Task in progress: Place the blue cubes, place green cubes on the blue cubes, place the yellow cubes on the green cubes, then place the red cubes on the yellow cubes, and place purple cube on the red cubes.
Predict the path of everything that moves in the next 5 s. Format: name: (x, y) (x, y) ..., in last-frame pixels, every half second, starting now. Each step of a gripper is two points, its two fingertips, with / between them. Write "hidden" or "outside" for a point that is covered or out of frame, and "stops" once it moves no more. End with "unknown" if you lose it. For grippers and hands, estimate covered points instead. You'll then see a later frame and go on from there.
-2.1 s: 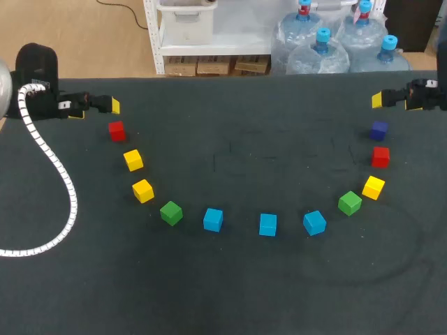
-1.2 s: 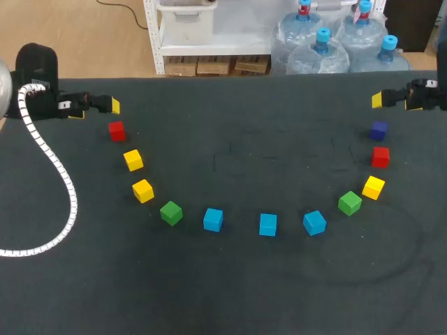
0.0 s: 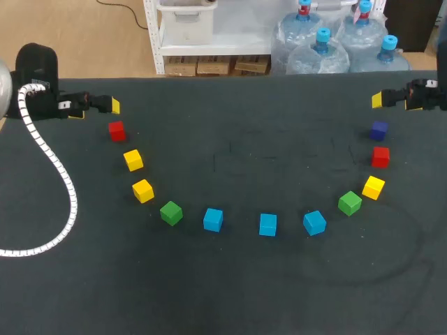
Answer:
robot's right gripper: (376, 104)/(407, 107) (362, 120)/(391, 114) (355, 150)/(373, 129) (355, 148)/(366, 127) (316, 203)/(310, 172) (330, 209)/(304, 177) (335, 215)/(312, 187) (343, 231)/(317, 198) (335, 243)/(313, 209) (338, 244)/(316, 210) (332, 239)/(311, 205)

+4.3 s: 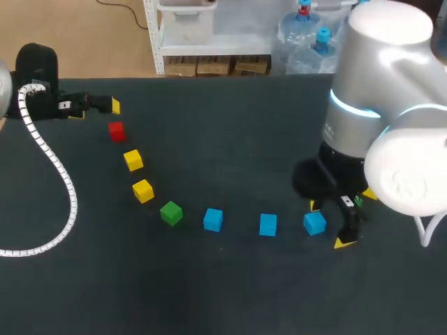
light blue cube: (314, 223) (314, 223) (314, 223) (314, 223) (314, 223) (312, 226) (278, 181) (259, 167) (259, 178) (254, 169) (255, 165)
robot's right gripper: (339, 244)/(317, 210) (330, 242)/(308, 208) (331, 234)/(311, 200) (328, 241)/(310, 208) (324, 241)/(312, 217) (316, 233)/(310, 221) (284, 189)/(279, 178) (263, 173)/(260, 163) (263, 184)/(259, 175) (258, 175)/(254, 166) (258, 171)/(255, 162)

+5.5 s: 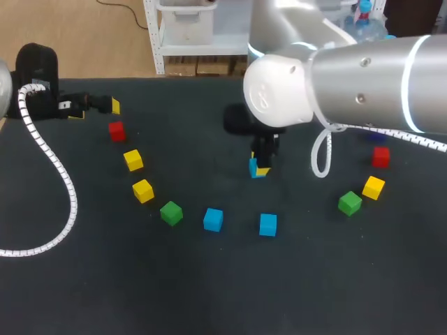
light blue cube: (268, 225) (268, 225) (268, 225) (268, 225) (268, 225) (268, 225) (268, 225) (264, 217) (259, 208) (248, 186) (238, 175)
robot's right gripper: (261, 174)/(257, 165) (259, 176)/(256, 167) (261, 180)/(255, 161) (288, 181)/(282, 155) (280, 232)/(271, 200) (271, 239)/(266, 205) (273, 239)/(268, 206) (272, 239)/(267, 211) (266, 227)/(264, 215) (251, 191)/(247, 180) (239, 178)/(234, 169)

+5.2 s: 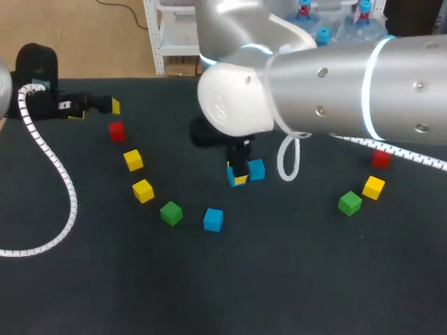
robot's left gripper: (82, 114)/(115, 110) (82, 114)/(115, 110) (82, 114)/(115, 110) (82, 114)/(115, 110) (82, 114)/(115, 110) (82, 114)/(115, 110) (82, 114)/(115, 110) (82, 114)/(115, 110) (82, 114)/(115, 110) (102, 116)/(135, 117) (136, 119)/(169, 131)
robot's right gripper: (239, 182)/(235, 173) (239, 179)/(235, 171) (239, 178)/(235, 170) (238, 179)/(235, 170) (241, 179)/(238, 170) (240, 184)/(232, 158) (272, 156)/(267, 129) (329, 179)/(322, 151) (345, 188)/(336, 154) stops

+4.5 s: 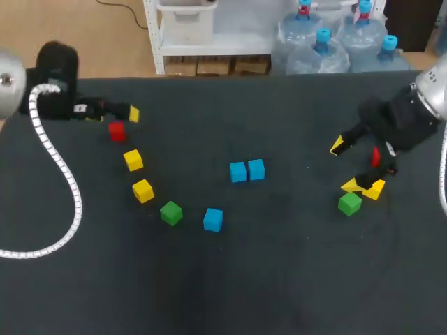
robot's left gripper: (102, 116)/(135, 117) (136, 119)/(169, 131) (157, 97)/(187, 118) (193, 123)/(208, 160) (188, 125)/(200, 164) (203, 143)/(209, 184) (229, 186)/(230, 231) (222, 183)/(225, 227) (227, 198)/(220, 239) (226, 216)/(223, 259) (222, 211)/(217, 251)
robot's right gripper: (345, 188)/(335, 154) (345, 187)/(335, 154) (345, 188)/(335, 154) (340, 181)/(330, 147) (330, 167)/(321, 135) stops

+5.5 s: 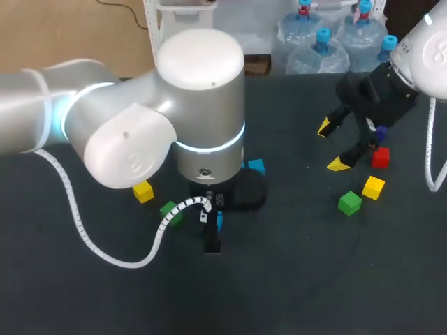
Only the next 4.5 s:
light blue cube: (213, 220) (213, 220) (213, 221) (213, 222) hidden (219, 174) (220, 177) (217, 174) stops
robot's left gripper: (219, 210)/(214, 250) (215, 208)/(211, 246) (215, 205)/(211, 242) (213, 218)/(211, 235) (208, 193)/(210, 206) (217, 166)/(219, 178) (217, 173)/(219, 184) (215, 169)/(217, 180) (216, 168)/(218, 179) (218, 166)/(219, 177)

